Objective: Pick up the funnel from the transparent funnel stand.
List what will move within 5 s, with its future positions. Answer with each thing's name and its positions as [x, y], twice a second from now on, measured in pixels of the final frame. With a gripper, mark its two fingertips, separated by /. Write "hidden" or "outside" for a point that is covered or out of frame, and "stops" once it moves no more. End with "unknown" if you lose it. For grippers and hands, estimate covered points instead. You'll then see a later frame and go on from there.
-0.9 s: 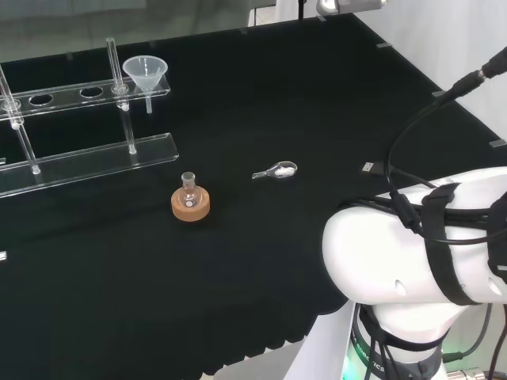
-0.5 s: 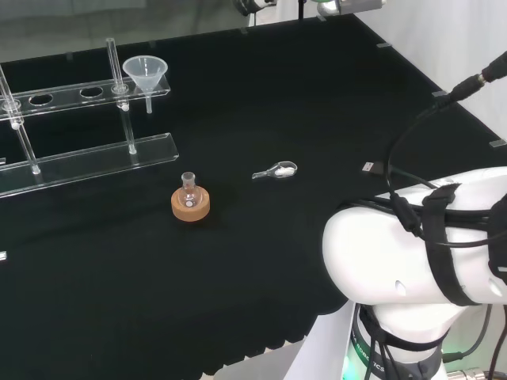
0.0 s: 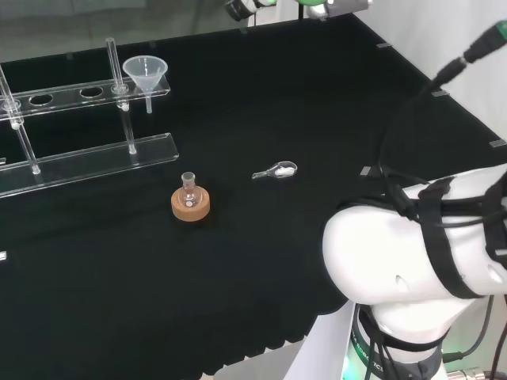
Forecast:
robot gripper: [231, 14]/[268, 4] [197, 28]/[234, 13] [163, 31]/[199, 18] [157, 34]/[193, 21] [152, 41]/[188, 28] [147, 48]/[182, 34] [135, 55]/[171, 42] [125, 69]/[162, 55] [123, 77]/[161, 63] [122, 86]/[159, 71] [121, 90]/[159, 73]

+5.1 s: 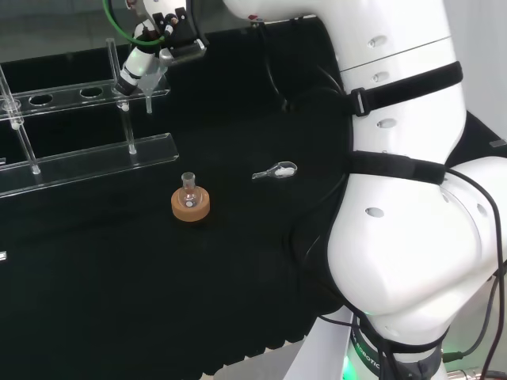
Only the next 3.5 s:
translucent plastic funnel: [146, 76] [146, 76] [146, 77] [147, 79] [148, 71] [150, 52] [148, 44] [137, 31]
robot gripper: [121, 91]/[159, 74] [121, 91]/[158, 74] [127, 89]/[159, 73] [126, 92]/[161, 75] [121, 81]/[160, 67] [124, 59]/[162, 47] [122, 51]/[161, 40] [108, 42]/[149, 27]

